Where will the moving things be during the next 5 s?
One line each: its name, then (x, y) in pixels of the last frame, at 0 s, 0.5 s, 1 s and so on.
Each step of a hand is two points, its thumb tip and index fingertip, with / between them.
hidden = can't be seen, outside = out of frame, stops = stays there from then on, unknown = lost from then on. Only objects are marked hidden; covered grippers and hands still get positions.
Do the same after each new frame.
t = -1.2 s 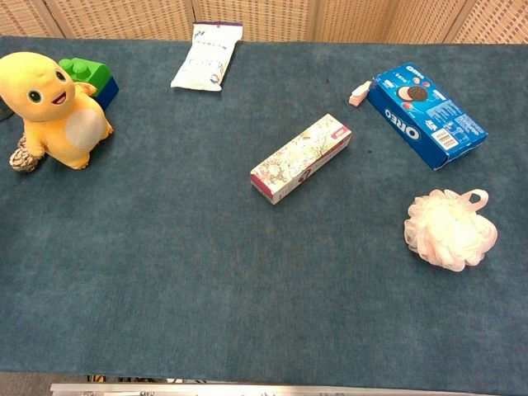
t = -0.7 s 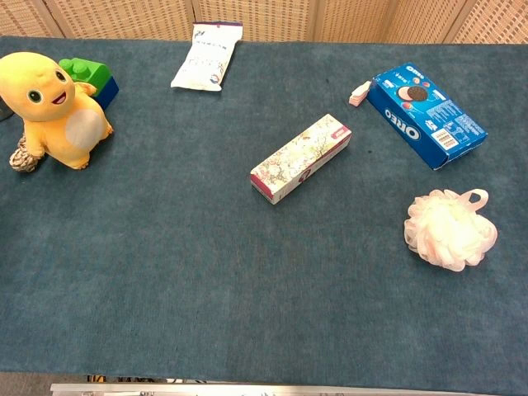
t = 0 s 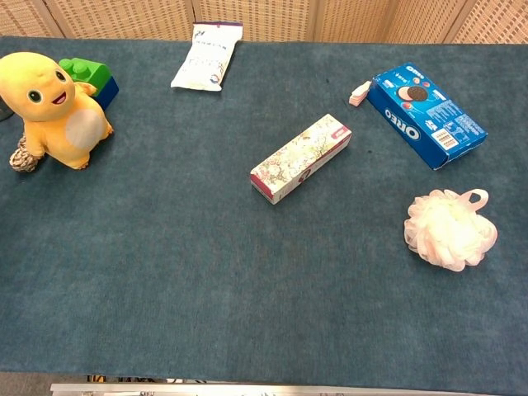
five-fingered robot hand: outside (0, 51)/(39, 31) (34, 42)/(61, 24) (57, 50)/(66, 29) (73, 66)/(77, 44) (68, 61)/(72, 39) (68, 61)/(70, 41) (62, 59)/(66, 38) (72, 64)/(77, 41) (50, 55)/(56, 30) outside

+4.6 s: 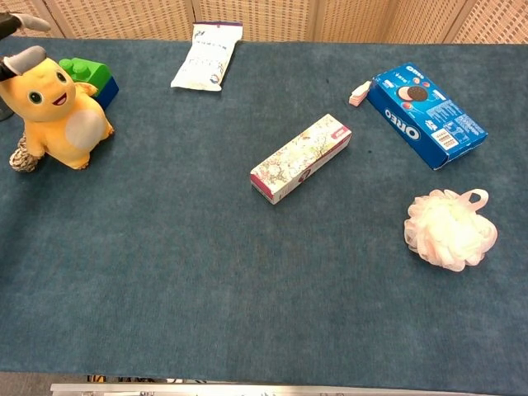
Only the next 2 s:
robot's left hand: (46, 47) outside outside outside outside

